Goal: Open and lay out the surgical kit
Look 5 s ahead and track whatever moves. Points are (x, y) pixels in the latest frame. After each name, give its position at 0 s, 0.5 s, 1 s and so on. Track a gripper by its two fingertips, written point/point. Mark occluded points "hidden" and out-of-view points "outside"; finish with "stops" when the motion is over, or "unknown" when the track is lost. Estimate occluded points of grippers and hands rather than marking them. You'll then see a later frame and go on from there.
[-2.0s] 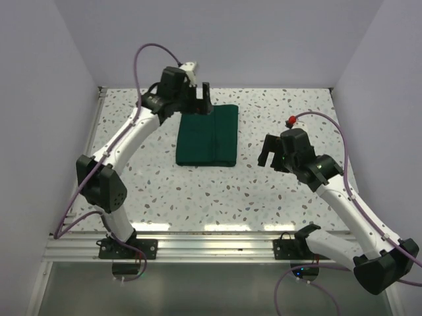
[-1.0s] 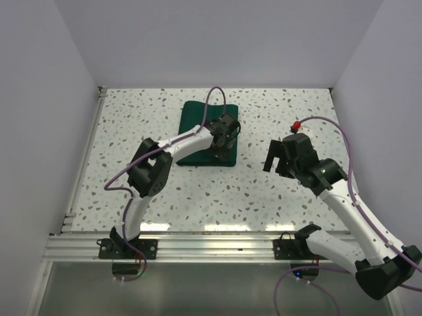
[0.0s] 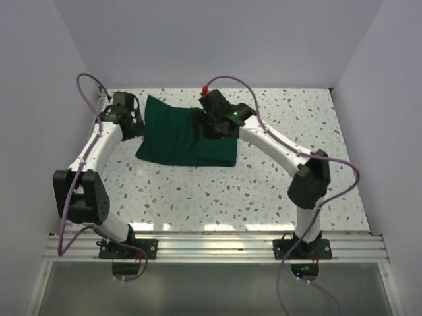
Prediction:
green surgical drape: (189, 134) (188, 136) (188, 136) (201, 134) (210, 137) stops
robot's left gripper: (116, 141)/(139, 135) (127, 159)/(149, 154) (130, 169)/(151, 164) (130, 167)/(151, 162) (130, 167)/(150, 163) (136, 165)/(158, 161) (136, 170)/(158, 166) (138, 171)/(160, 167) (138, 172)/(160, 167) (136, 173)/(158, 169) (135, 174)/(158, 170)
robot's right gripper: (195, 138)/(216, 136) (186, 155)/(203, 150) (200, 153)/(200, 153) (264, 136)/(264, 136) (273, 147)/(295, 150) (261, 108)/(275, 111) (266, 112)/(276, 115) (267, 112)/(272, 114) (270, 114)/(274, 115) (271, 115)/(271, 115) (270, 115)/(270, 115)

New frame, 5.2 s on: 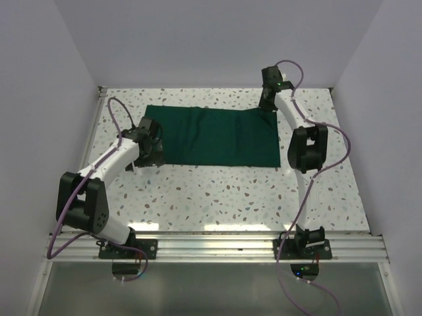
green surgical drape: (210, 137) (210, 138) (204, 175) (205, 178) stops
ring-handled steel forceps: hidden hidden (224, 149) (224, 149) (224, 149) (224, 149) (224, 149) (224, 149) (223, 149) (226, 147) (244, 166)
robot's left gripper: (134, 170)/(156, 166) (124, 144)/(147, 136) (114, 138)/(137, 126) (121, 142)/(145, 132) (145, 129)/(166, 124) (152, 143)/(172, 138) (151, 143)/(171, 138) (150, 144)/(170, 140) stops
robot's right gripper: (265, 110)/(265, 110) (238, 150)/(238, 150) (269, 211)/(290, 211) (262, 199)/(287, 199) (233, 134)/(244, 135) (213, 140)/(217, 140) (221, 143)/(226, 143) (222, 146)/(226, 146) (223, 147)/(225, 146) (222, 144)/(224, 144) (242, 157)/(243, 157)

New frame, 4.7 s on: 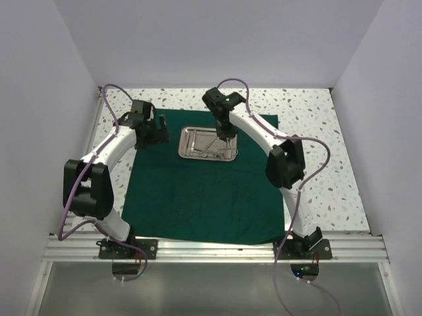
ring-handled steel forceps: (228, 146) (247, 176) (248, 191) stops
steel tweezers: (226, 145) (226, 145) (226, 145) (226, 145) (225, 145) (224, 145) (222, 151) (219, 167) (215, 183) (213, 192) (213, 192)
robot's left gripper: (147, 146)/(167, 141) (148, 145)/(168, 140) (151, 138)/(171, 133) (150, 140)/(170, 135) (148, 140)/(169, 135) (147, 140)/(168, 136) (147, 140)/(168, 136) (147, 139)/(168, 134) (147, 140)/(167, 135) stops
robot's right gripper: (227, 140)/(229, 140) (252, 185)/(254, 185) (233, 167)/(254, 167) (213, 132)/(227, 131) (218, 133)/(224, 133) (222, 132)/(225, 132) (224, 132)/(224, 132) (224, 133)/(224, 133) (212, 173)/(212, 173) (203, 161)/(219, 161) (231, 130)/(239, 132)

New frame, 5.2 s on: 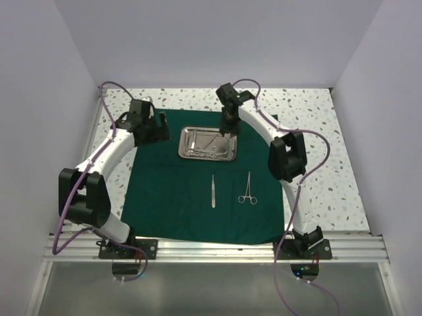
robot's left gripper: (148, 142)/(169, 137) (148, 143)/(169, 138) (148, 143)/(169, 138) (149, 142)/(169, 138) (148, 142)/(169, 138) (148, 142)/(168, 138) (147, 146)/(168, 142) (147, 146)/(168, 142) (147, 146)/(167, 141) (146, 149)/(167, 145) (144, 150)/(165, 146)
robot's right gripper: (225, 136)/(231, 136) (226, 138)/(231, 139) (228, 137)/(233, 137) (229, 134)/(234, 134) (229, 134)/(234, 135) (230, 133)/(233, 133) (232, 134)/(232, 134) (232, 131)/(232, 131) (226, 128)/(235, 129) (227, 137)/(232, 138) (230, 137)/(232, 137)

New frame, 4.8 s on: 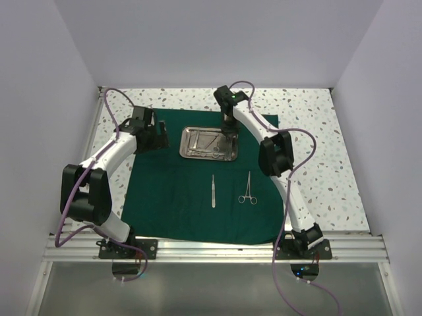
steel tweezers: (230, 145) (229, 146) (228, 147) (222, 153) (211, 188) (210, 192) stops
robot's left gripper: (146, 150)/(166, 146) (140, 154)/(161, 149) (140, 154)/(161, 148) (141, 151)/(161, 146) (141, 150)/(161, 144) (140, 149)/(161, 143) stops
robot's right gripper: (228, 137)/(232, 137) (231, 138)/(231, 138) (230, 137)/(230, 137) (221, 143)/(221, 143) (207, 175)/(214, 175) (206, 141)/(221, 143) (223, 136)/(234, 137) (224, 142)/(233, 143) (224, 154)/(231, 155) (228, 161)/(228, 161) (225, 154)/(225, 154)

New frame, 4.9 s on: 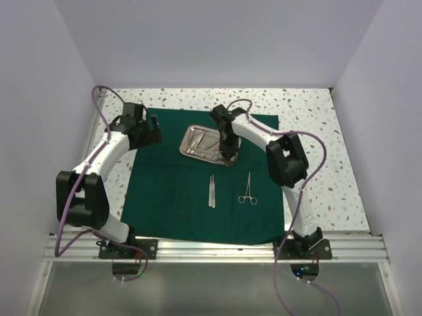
steel tweezers: (231, 151) (225, 162) (219, 172) (213, 183) (211, 187) stops
robot's left gripper: (139, 146)/(160, 140) (140, 145)/(161, 139) (144, 138)/(165, 133) (143, 136)/(164, 131) (141, 143)/(162, 138) (142, 146)/(163, 141) (142, 148)/(162, 142) (142, 145)/(162, 140) stops
robot's right gripper: (227, 159)/(228, 159) (216, 161)/(216, 161) (207, 192)/(216, 192) (185, 158)/(202, 155) (204, 155)/(218, 150) (203, 152)/(217, 146) (207, 150)/(211, 148) (208, 149)/(210, 149) (207, 148)/(213, 146) (202, 140)/(211, 137) (194, 140)/(206, 136)

